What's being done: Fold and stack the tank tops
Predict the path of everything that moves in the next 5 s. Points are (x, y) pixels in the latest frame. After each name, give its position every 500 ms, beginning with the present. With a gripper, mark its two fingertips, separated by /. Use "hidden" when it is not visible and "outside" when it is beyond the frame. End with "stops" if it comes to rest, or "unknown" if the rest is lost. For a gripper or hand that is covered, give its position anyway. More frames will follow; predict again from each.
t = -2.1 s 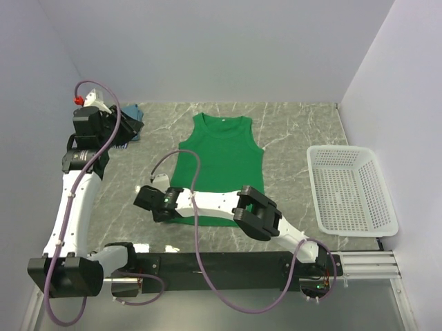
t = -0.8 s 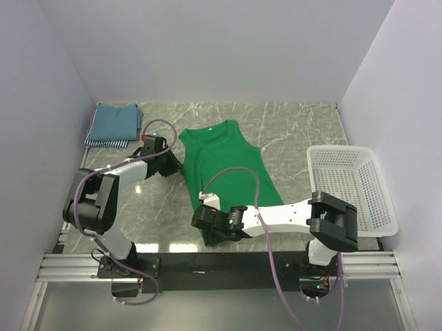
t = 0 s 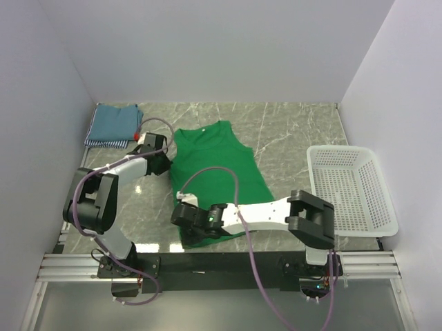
robot's left gripper: (168, 168)/(168, 168) (161, 163)/(161, 163) (182, 149)/(182, 149) (201, 153)/(201, 153) (202, 155)/(208, 153) (193, 144)/(196, 142) (202, 153)/(207, 151) (201, 157)/(205, 156) (203, 161)/(204, 160) (201, 155)/(201, 155) (195, 150)/(198, 148)
robot's right gripper: (183, 243)/(183, 243) (176, 236)/(176, 236) (207, 225)/(207, 225) (223, 229)/(223, 229) (226, 232)/(229, 232) (225, 220)/(230, 220) (223, 230)/(229, 229) (223, 230)/(228, 229) (225, 230)/(226, 229) (224, 227)/(224, 227) (214, 228)/(214, 228)

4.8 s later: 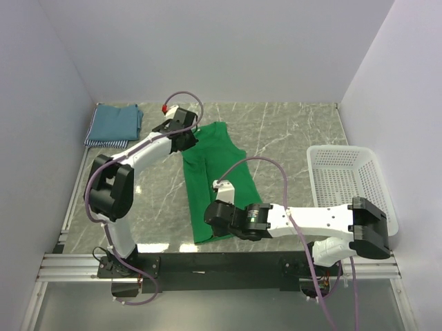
robot's left gripper: (192, 144)/(192, 144) (201, 159)/(205, 158) (199, 160)/(204, 159) (200, 161)/(202, 160) (201, 162)/(202, 162) (202, 159)/(202, 159) (198, 156)/(204, 154) (199, 162)/(204, 161) (201, 162)/(201, 162) (198, 150)/(198, 150) (170, 162)/(170, 162)
robot's right gripper: (213, 226)/(213, 226) (217, 230)/(217, 230) (218, 230)/(218, 230) (218, 231)/(218, 231) (219, 232)/(219, 232) (220, 232)/(220, 232) (220, 232)/(220, 232) (220, 232)/(220, 232) (220, 232)/(220, 232) (218, 232)/(218, 232) (183, 242)/(183, 242)

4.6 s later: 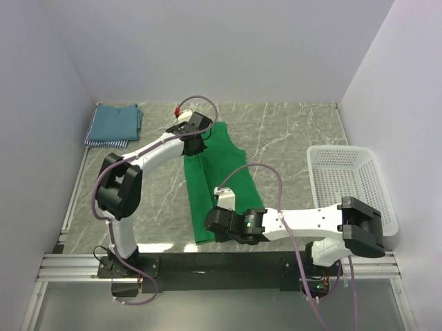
green tank top: (222, 185) (217, 186) (212, 187) (209, 188) (213, 188) (217, 188) (218, 189) (218, 189) (215, 189) (208, 189) (205, 188)
robot's left gripper: (196, 150)/(196, 150) (165, 165)/(165, 165) (154, 173)/(154, 173) (160, 168)/(160, 168) (177, 159)/(177, 159) (191, 159)/(191, 159) (196, 159)/(197, 159) (194, 159)/(200, 156) (185, 164)/(186, 163) (186, 157)/(190, 156) (191, 131)/(205, 128)
robot's right gripper: (215, 233)/(215, 233) (179, 243)/(179, 243) (166, 249)/(166, 249) (182, 241)/(182, 241) (202, 235)/(202, 235) (215, 235)/(215, 235) (219, 237)/(219, 237) (223, 232)/(229, 232) (211, 234)/(216, 233) (183, 242)/(187, 240) (178, 223)/(186, 221)

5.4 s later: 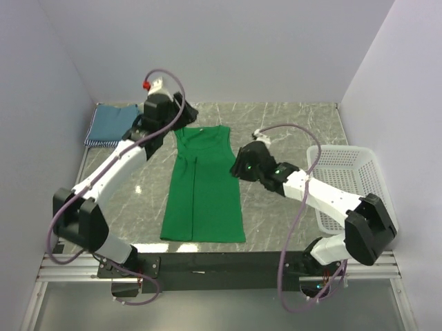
green tank top: (205, 188) (205, 188) (205, 188) (208, 187) (214, 185) (215, 185) (218, 185) (220, 185) (215, 185) stops
robot's left gripper: (186, 117)/(198, 112) (209, 177)/(221, 174) (216, 204)/(228, 203) (226, 223)/(238, 225) (238, 237)/(249, 240) (236, 246)/(246, 249) (242, 247)/(243, 247) (236, 240)/(236, 240) (216, 238)/(216, 238) (203, 241)/(203, 241) (201, 242)/(202, 241)
robot's right gripper: (230, 171)/(238, 173) (243, 167)/(250, 169) (238, 162)/(244, 164) (242, 164)/(242, 164) (255, 171)/(255, 171) (256, 171)/(256, 171) (258, 171)/(258, 171) (263, 170)/(263, 170) (242, 158)/(242, 158) (227, 160)/(227, 160) (224, 160)/(224, 160)

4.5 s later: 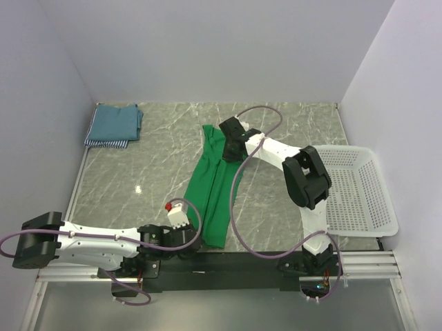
green tank top: (213, 185) (213, 185) (213, 185) (213, 185) (213, 185) (213, 185) (213, 185) (213, 185) (213, 180) (214, 175) (215, 170)
robot's left gripper: (203, 241)/(203, 241) (201, 242)/(202, 241) (192, 236)/(202, 232) (180, 169)/(188, 163) (188, 132)/(193, 129) (200, 133)/(203, 131) (209, 128)/(212, 126) (215, 130)/(219, 128) (217, 131)/(219, 130) (217, 122)/(220, 119) (216, 113)/(222, 108)
robot's right gripper: (228, 160)/(228, 160) (224, 160)/(224, 160) (218, 153)/(224, 154) (241, 152)/(246, 154) (259, 147)/(261, 148) (258, 143)/(259, 144) (252, 134)/(253, 135) (248, 139)/(249, 139) (247, 138)/(248, 139) (246, 128)/(247, 130) (253, 118)/(255, 121)

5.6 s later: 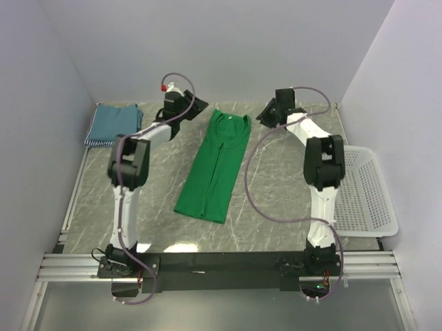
green tank top: (215, 168) (215, 168) (215, 168) (215, 168) (216, 168) (218, 173) (223, 186) (223, 187) (223, 182) (223, 173) (223, 168)
robot's left gripper: (202, 110)/(208, 104) (180, 184)/(193, 176) (169, 210)/(182, 202) (173, 207)/(180, 202) (179, 205)/(180, 204) (189, 211)/(189, 211) (202, 235)/(202, 235) (199, 236)/(199, 236) (201, 213)/(201, 213) (202, 175)/(202, 175) (194, 163)/(207, 156)
robot's right gripper: (256, 118)/(259, 121) (233, 191)/(238, 192) (225, 220)/(230, 222) (226, 221)/(233, 224) (220, 218)/(226, 221) (231, 222)/(231, 222) (247, 241)/(247, 241) (247, 234)/(247, 234) (246, 215)/(246, 215) (246, 178)/(246, 178) (242, 161)/(248, 162)

